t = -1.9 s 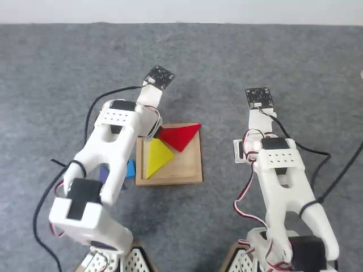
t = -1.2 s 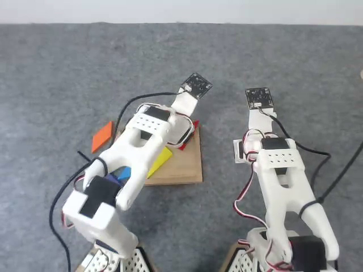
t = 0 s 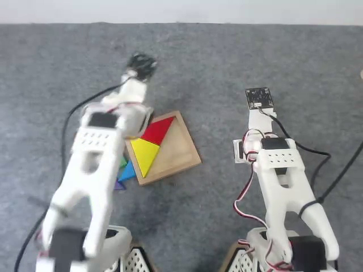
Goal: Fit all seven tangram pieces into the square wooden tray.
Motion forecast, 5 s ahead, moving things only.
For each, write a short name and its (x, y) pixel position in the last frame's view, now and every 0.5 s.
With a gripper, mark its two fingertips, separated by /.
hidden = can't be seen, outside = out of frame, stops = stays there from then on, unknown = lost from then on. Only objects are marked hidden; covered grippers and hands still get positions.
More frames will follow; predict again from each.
orange parallelogram: hidden (102, 137) (102, 137) (102, 137) (102, 136) (99, 132) (95, 127) (90, 124) (95, 123) stops
left gripper: (138, 131)/(129, 128) (92, 144)/(74, 141) (100, 141)/(82, 128) (106, 143)/(90, 126) (107, 145)/(93, 128) (101, 137)/(91, 125) (94, 126)/(86, 118) (91, 120)/(83, 116) (81, 126)/(74, 122) (79, 120)/(73, 116) (93, 124)/(86, 120)
right gripper: (250, 156)/(258, 155) (264, 161)/(273, 161) (269, 176)/(277, 175) stops

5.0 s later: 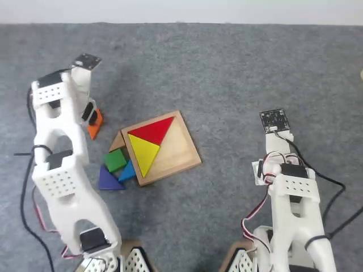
orange parallelogram: (95, 124) (99, 124) (100, 124) (100, 125) (100, 125) (95, 124) (83, 123) (79, 119) (69, 117) stops
left gripper: (93, 124)/(86, 120) (78, 124)/(71, 120) (92, 124)/(85, 119) (93, 123)/(86, 119) (97, 117)/(90, 112) (103, 127)/(92, 119) (91, 133)/(74, 119) (81, 131)/(65, 116) (68, 122)/(51, 110) (73, 113)/(56, 104) (76, 125)/(60, 111)

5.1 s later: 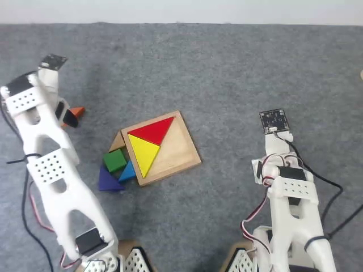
orange parallelogram: (69, 117) hidden hidden hidden (65, 106) (72, 106) (73, 104) (73, 109) (72, 125) (73, 139) (75, 146)
left gripper: (77, 127)/(61, 113) (77, 127)/(62, 113) (77, 127)/(63, 114) (78, 127)/(63, 115) (84, 122)/(63, 115) (99, 104)/(74, 102) (90, 92)/(70, 92) (91, 102)/(71, 98) (91, 124)/(72, 115) (79, 135)/(60, 124) (66, 142)/(48, 127)

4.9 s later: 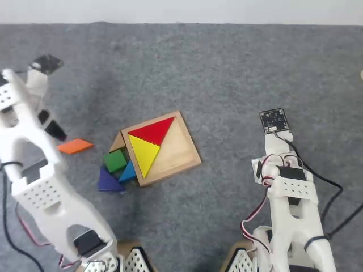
orange parallelogram: (75, 146) (75, 146) (75, 146) (77, 143) (85, 135) (118, 124) (158, 133) (171, 142) stops
left gripper: (65, 140)/(45, 126) (69, 151)/(57, 132) (77, 158)/(64, 137) (78, 154)/(70, 137) (88, 144)/(80, 130) (123, 129)/(113, 119) (168, 135)/(152, 129) (185, 142)/(164, 138) (196, 132)/(165, 131) (191, 142)/(164, 139) (188, 162)/(165, 155)

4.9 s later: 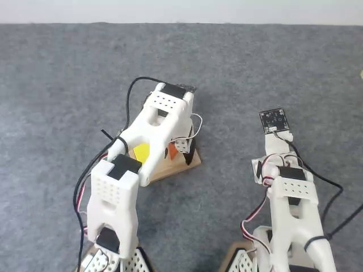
small brown triangle: hidden hidden (118, 142) (118, 142) (118, 141) (117, 139) (115, 133) (116, 133) (120, 135) (121, 135) (125, 136)
green square: hidden (115, 160) (115, 160) (115, 160) (115, 160) (114, 157) (111, 149) (112, 149) (121, 169) stops
left gripper: (188, 165)/(165, 158) (185, 143)/(164, 137) (154, 112)/(136, 107) (123, 147)/(105, 133) (117, 169)/(102, 152) (119, 164)/(107, 149) (109, 150)/(100, 139) (107, 135)/(95, 125) (112, 135)/(98, 124) (124, 137)/(111, 128) (128, 138)/(120, 133)

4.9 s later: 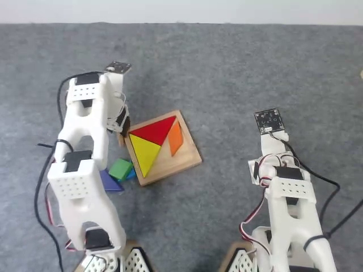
small brown triangle: (121, 135) (135, 139) (149, 142) (162, 145) (165, 146) (167, 147) stops
left gripper: (124, 137)/(116, 133) (139, 140)/(131, 135) (154, 142)/(146, 138) (170, 144)/(161, 141) (166, 142)/(158, 138) (163, 139)/(155, 135) (159, 149)/(152, 144) (161, 155)/(153, 148) (165, 153)/(157, 147) (168, 143)/(159, 138) (179, 139)/(171, 134)

